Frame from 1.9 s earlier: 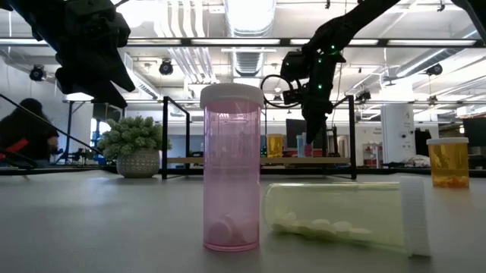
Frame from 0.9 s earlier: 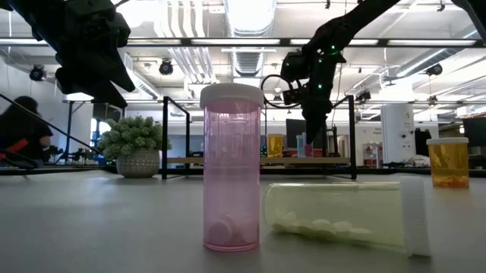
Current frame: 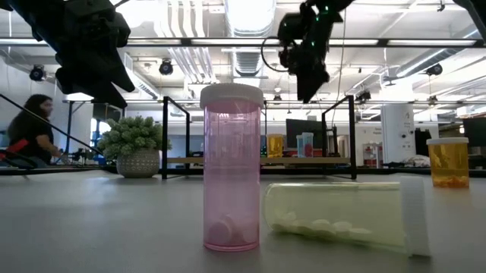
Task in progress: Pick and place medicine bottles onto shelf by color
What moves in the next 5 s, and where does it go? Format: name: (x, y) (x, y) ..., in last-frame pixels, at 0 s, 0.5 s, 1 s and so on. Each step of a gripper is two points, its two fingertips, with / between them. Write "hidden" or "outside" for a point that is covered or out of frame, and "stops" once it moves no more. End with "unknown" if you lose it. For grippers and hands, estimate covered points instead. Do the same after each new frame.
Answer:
orange pill bottle: (449, 163) (449, 163) (449, 163) (449, 163) (448, 163) (436, 156) (387, 122) (313, 107) (288, 130) (279, 141) (280, 144)
robot's left gripper: (125, 103)/(131, 87) (121, 104)/(126, 88) (115, 104)/(115, 86) (114, 104)/(112, 86) (119, 104)/(119, 88) (121, 105)/(122, 89) (122, 105)/(121, 90) (117, 105)/(114, 88) (125, 103)/(126, 86) (139, 106)/(145, 91) (142, 108)/(151, 95)
robot's right gripper: (300, 100)/(305, 103) (323, 58)/(330, 66) (431, 62)/(451, 65) (467, 124)/(484, 122) (439, 157)/(458, 157) (442, 156)/(456, 158) (370, 106)/(387, 114) (309, 100)/(319, 104) (283, 123)/(292, 124) (275, 141)/(282, 140) (280, 142)/(286, 142)

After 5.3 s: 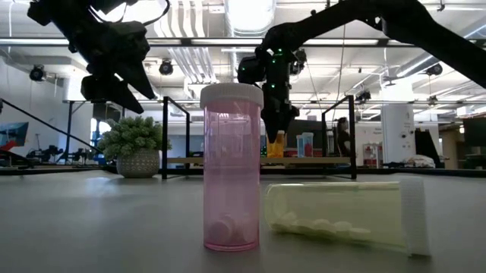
robot's left gripper: (143, 109)/(152, 96) (145, 108)/(154, 95) (145, 108)/(154, 95) (144, 108)/(154, 95) (144, 108)/(154, 95) (144, 108)/(154, 95) (144, 108)/(154, 95) (144, 108)/(153, 95) (143, 108)/(152, 94) (133, 104)/(137, 83) (137, 33)/outside
robot's right gripper: (274, 142)/(280, 142) (274, 142)/(280, 142) (274, 142)/(280, 142) (278, 142)/(284, 142) (277, 142)/(282, 142) (276, 142)/(283, 142) (276, 142)/(284, 141) (280, 114)/(290, 115) (288, 25)/(300, 40) outside outside

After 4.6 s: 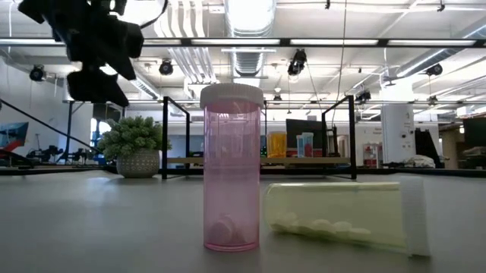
pink pill bottle: (232, 167) (232, 167) (232, 167) (232, 167) (232, 167) (232, 167) (232, 165) (237, 112) (226, 113) (233, 120) (238, 133)
robot's left gripper: (127, 101)/(132, 78) (140, 6)/outside outside outside outside outside outside outside outside outside outside
robot's right gripper: outside outside outside outside/(213, 20) (214, 109)/(209, 132) (207, 120)/(207, 135) (212, 128)/(211, 138) (226, 87)/(225, 95) (222, 106)/(227, 110) (225, 111)/(230, 114) (236, 125)/(242, 127)

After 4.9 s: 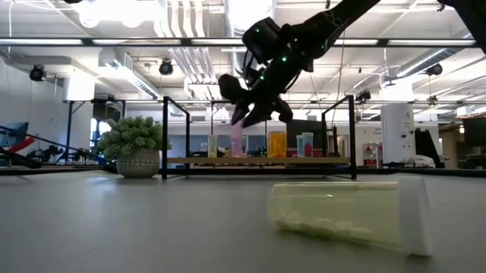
pink pill bottle: (238, 131) (240, 141) (239, 142) stops
robot's right gripper: (234, 123)/(240, 126) (237, 138)/(243, 139) (237, 135)/(243, 137) (235, 141)/(240, 142) (234, 141)/(240, 142) (232, 130)/(244, 132) (230, 68)/(241, 77) (227, 26)/(237, 41) (280, 4)/(286, 30) outside/(305, 6) outside/(314, 17)

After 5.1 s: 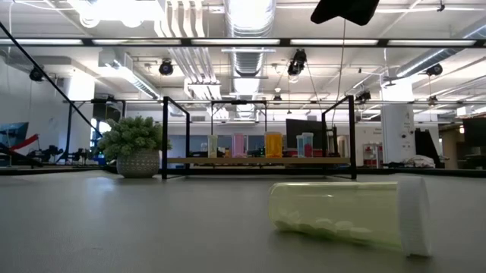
pink pill bottle: hidden hidden hidden hidden hidden hidden hidden hidden (96, 155) (202, 140) (221, 146)
robot's left gripper: outside outside outside outside outside outside outside outside (72, 152)/(81, 151) (206, 135)/(213, 134) (217, 136)/(222, 136)
robot's right gripper: outside/(315, 18) outside/(313, 22) (305, 1)/(306, 28) (304, 3)/(305, 28) (304, 5)/(304, 29) (304, 5)/(304, 29) (304, 5)/(304, 29) (306, 7)/(305, 30) (311, 34)/(311, 50) (286, 68)/(293, 76) (282, 78)/(291, 84)

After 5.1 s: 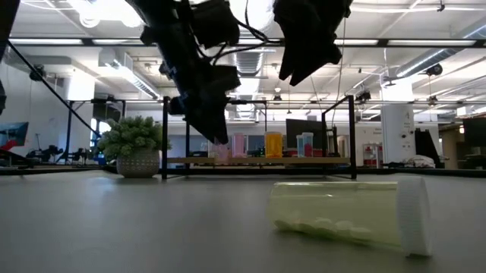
pink pill bottle: (222, 148) (226, 156) (229, 163) stops
robot's left gripper: (218, 143)/(223, 142) (223, 163)/(230, 163) (229, 153)/(237, 153) (220, 149)/(231, 145) (220, 87)/(230, 75) (212, 59)/(221, 40) (143, 8)/outside outside outside outside outside
robot's right gripper: (283, 80)/(291, 85) (299, 65)/(307, 70) (306, 49)/(313, 56) (318, 56)/(325, 62) (349, 44)/(359, 55) outside outside outside outside outside outside

